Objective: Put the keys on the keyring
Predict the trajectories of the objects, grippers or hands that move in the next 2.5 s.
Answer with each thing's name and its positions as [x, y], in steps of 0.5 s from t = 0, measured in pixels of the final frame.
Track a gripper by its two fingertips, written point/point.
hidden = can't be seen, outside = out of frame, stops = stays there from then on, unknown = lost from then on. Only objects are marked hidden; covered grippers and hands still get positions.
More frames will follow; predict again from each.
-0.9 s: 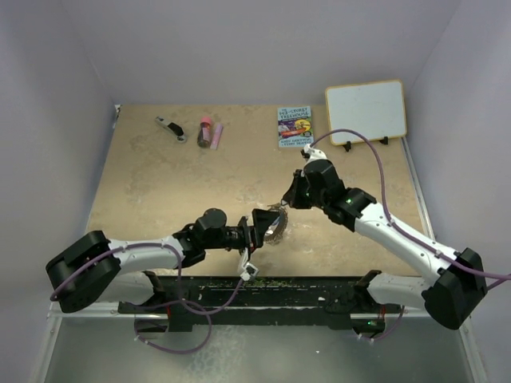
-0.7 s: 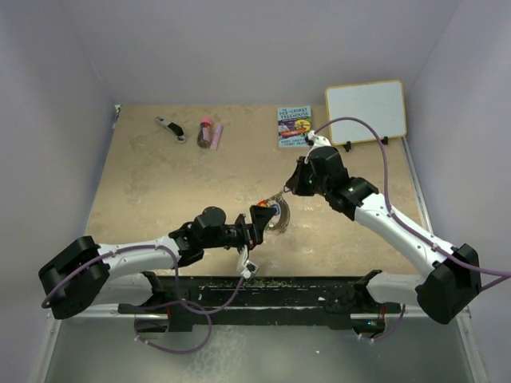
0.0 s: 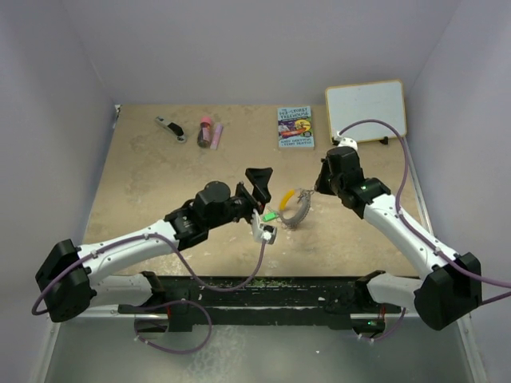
large keyring with colored tagged keys: [294, 207] [312, 212] [309, 213] stops
robot's left gripper: [272, 171]/[265, 193] [263, 164]/[260, 190] [259, 165]/[256, 191] [253, 162]/[251, 188] [206, 129]/[226, 154] unknown
robot's right gripper: [319, 181]/[319, 181] [342, 197]/[342, 197] [334, 197]/[334, 197] [329, 196]/[344, 200] [324, 172]/[350, 179] unknown

